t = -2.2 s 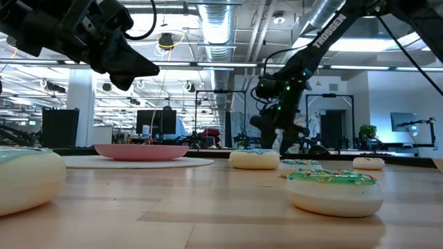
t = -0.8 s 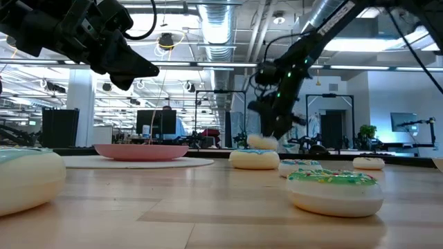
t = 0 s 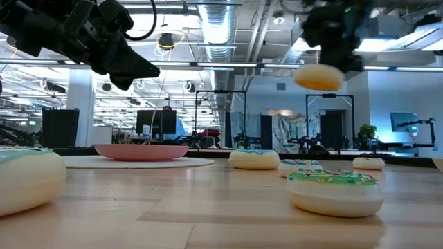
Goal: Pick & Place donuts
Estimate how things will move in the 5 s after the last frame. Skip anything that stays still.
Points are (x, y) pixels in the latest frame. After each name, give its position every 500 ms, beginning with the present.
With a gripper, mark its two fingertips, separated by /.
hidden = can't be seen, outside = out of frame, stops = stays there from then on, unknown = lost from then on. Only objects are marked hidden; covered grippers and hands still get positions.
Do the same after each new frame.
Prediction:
large cream donut: (319, 77) (397, 93) hidden hidden hidden hidden hidden hidden hidden hidden hidden
robot's right gripper: (322, 82)/(326, 88) (421, 100)/(425, 106) outside outside outside outside outside outside outside outside outside

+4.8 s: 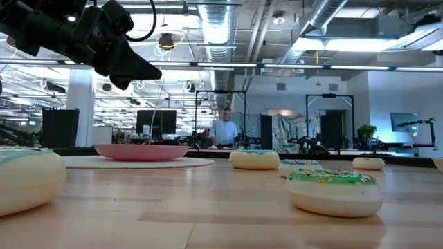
robot's left gripper: (162, 75)/(161, 74) (162, 75)/(161, 74) (162, 75)/(161, 74) (162, 75)/(161, 74) (162, 71)/(161, 71) (162, 67)/(161, 66) (193, 70)/(193, 70) (262, 56)/(262, 55) (268, 93)/(278, 89) (252, 139)/(271, 140) (247, 143)/(269, 143)
robot's right gripper: outside outside outside outside (399, 71)/(396, 79) (348, 86)/(344, 94) (326, 101)/(325, 107) (336, 124)/(335, 128) stops

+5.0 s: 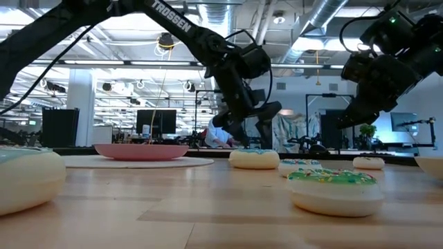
small pink donut: hidden hidden hidden hidden hidden hidden hidden hidden hidden (236, 118) (192, 123)
robot's left gripper: (247, 143)/(269, 143) (243, 145)/(266, 146) (247, 155)/(270, 157) (247, 155)/(268, 158) (248, 156)/(266, 158) (248, 156)/(266, 158) (249, 157)/(265, 159) (250, 158)/(265, 159) (254, 153)/(269, 154) (226, 99)/(238, 104) (137, 88)/(147, 99)

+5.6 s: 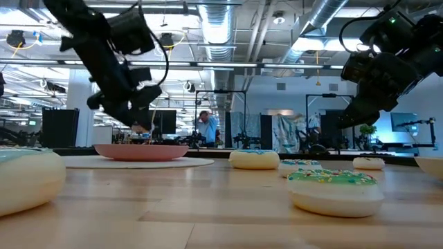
small pink donut: (141, 128) (138, 140) (138, 140) (138, 140) hidden hidden hidden hidden hidden hidden hidden
robot's left gripper: (137, 129)/(149, 130) (134, 141)/(146, 141) (135, 139)/(146, 140) (133, 137)/(147, 138) (139, 133)/(153, 133) (168, 97)/(174, 94) (163, 84)/(163, 84) (148, 93)/(148, 93) (147, 101)/(147, 101) (152, 100)/(151, 100) (149, 105)/(149, 105)
robot's right gripper: (339, 123)/(337, 128) (339, 123)/(337, 128) (339, 123)/(337, 128) (339, 123)/(337, 128) (339, 123)/(337, 128) (339, 123)/(337, 128) (332, 115)/(331, 121) (296, 80)/(295, 90) (270, 122)/(275, 126) (256, 150)/(262, 150) (257, 158)/(264, 158)

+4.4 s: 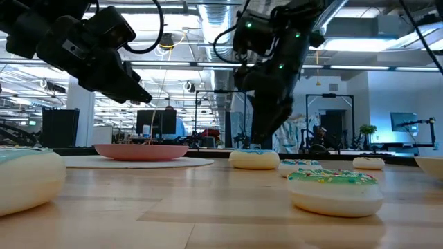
large blue-iced donut: (254, 159) (255, 159) (263, 146) (271, 132) (381, 105) (433, 103) hidden hidden hidden hidden hidden
robot's right gripper: (257, 142)/(262, 144) (257, 158)/(264, 158) (259, 158)/(264, 158) (270, 135)/(273, 137) (372, 107)/(369, 112) outside outside outside outside outside outside

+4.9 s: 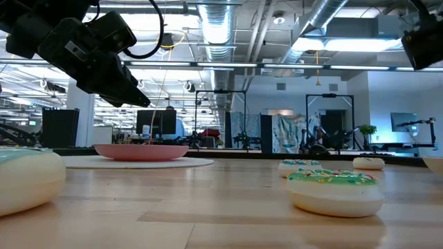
small white donut: (368, 163) (368, 163) (368, 163) (368, 163) (368, 163) (368, 163) (368, 163) (368, 163) (362, 160) (332, 142) (302, 124)
beige bowl: (436, 165) (436, 165) (436, 165) (429, 167) stops
robot's left gripper: (150, 103)/(150, 103) (150, 103)/(150, 103) (150, 103)/(150, 103) (150, 103)/(150, 103) (150, 103)/(150, 103) (152, 99)/(152, 99) (153, 96)/(153, 96) (153, 97)/(153, 97) (153, 97)/(153, 97) (153, 97)/(153, 97) (161, 85)/(161, 85)
robot's right gripper: outside outside outside outside outside (372, 109)/(375, 111) (362, 137)/(376, 134) (358, 156)/(375, 154) (363, 163)/(378, 162) (367, 164)/(376, 163) (300, 125)/(307, 130)

